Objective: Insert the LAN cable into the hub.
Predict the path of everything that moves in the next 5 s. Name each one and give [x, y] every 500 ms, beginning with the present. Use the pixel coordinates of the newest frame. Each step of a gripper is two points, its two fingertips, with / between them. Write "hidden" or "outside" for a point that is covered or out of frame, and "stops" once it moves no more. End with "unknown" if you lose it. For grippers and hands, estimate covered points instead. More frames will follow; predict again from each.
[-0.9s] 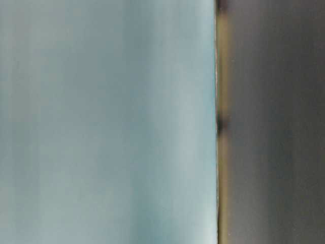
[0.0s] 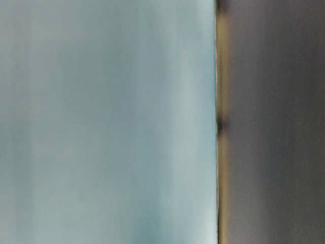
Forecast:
gray USB hub: hidden hidden hidden hidden hidden hidden hidden [303, 212] [295, 221] [291, 217] [290, 218]
left gripper: outside outside outside outside outside outside outside [311, 236]/[295, 231] outside [297, 243]/[279, 237] outside
right gripper: outside [145, 11]/[146, 24] [149, 15]/[151, 26] [151, 15]/[153, 27] [145, 12]/[148, 24] [145, 7]/[149, 20] [200, 17]/[193, 31] [266, 29]/[246, 46] [324, 44]/[315, 65] [324, 58]/[322, 75] [324, 71]/[324, 79]

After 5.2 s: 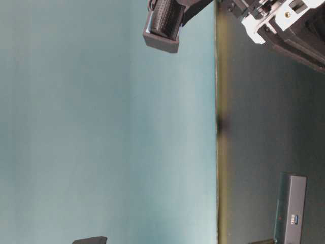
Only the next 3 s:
gray USB hub: [290, 219] [286, 206] [285, 202] [283, 202] [284, 200] [286, 197] [287, 197]
blue LAN cable: hidden [316, 74] [307, 80] [306, 81] [310, 81] [313, 79] [313, 79]
left gripper: outside [293, 233]/[277, 226] [293, 229]/[276, 221] [291, 227]/[275, 220] [292, 223]/[276, 216] [293, 220]/[277, 213] [295, 219]/[279, 212]
right gripper: [324, 76]/[324, 79] [321, 127]/[312, 125] [310, 140]/[302, 138] [308, 145]/[300, 143] [310, 145]/[302, 143] [313, 144]/[304, 142] [314, 146]/[305, 144]

